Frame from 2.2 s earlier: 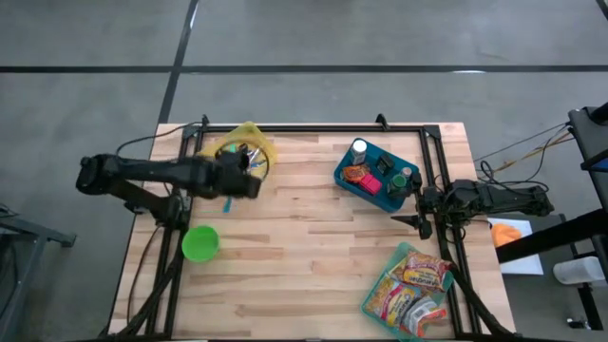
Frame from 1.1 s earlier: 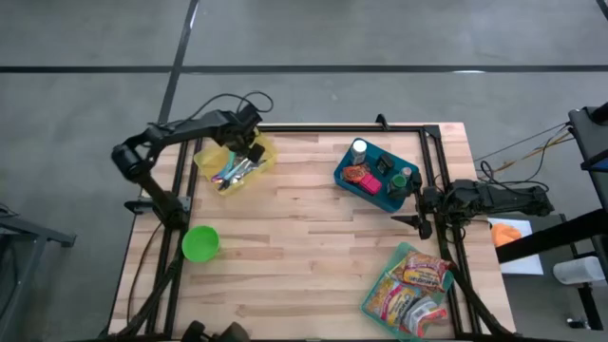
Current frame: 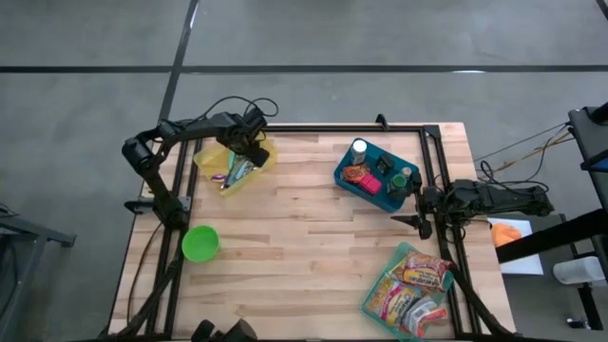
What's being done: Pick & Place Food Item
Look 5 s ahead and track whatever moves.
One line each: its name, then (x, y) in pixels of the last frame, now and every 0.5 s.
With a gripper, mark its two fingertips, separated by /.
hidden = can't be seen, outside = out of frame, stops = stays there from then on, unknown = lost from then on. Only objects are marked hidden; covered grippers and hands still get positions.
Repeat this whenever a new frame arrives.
robot's left gripper: (244, 151)/(251, 156) (245, 150)/(252, 155) (256, 143)/(263, 150) (273, 171)/(275, 183) (266, 192)/(266, 195) (248, 199)/(248, 199) (238, 202)/(238, 203) stops

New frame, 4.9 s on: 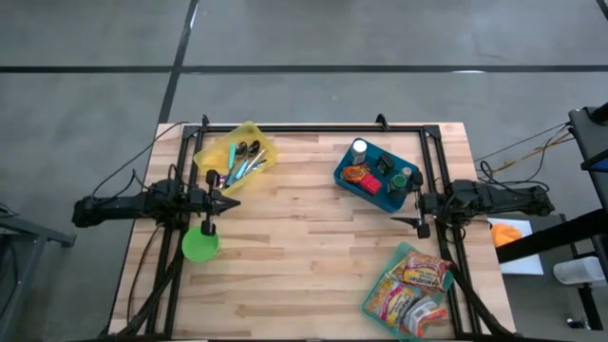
robot's right gripper: (390, 218)/(387, 197) (416, 243)/(406, 223) (396, 223)/(390, 202) (393, 223)/(387, 203) (390, 225)/(383, 207) stops

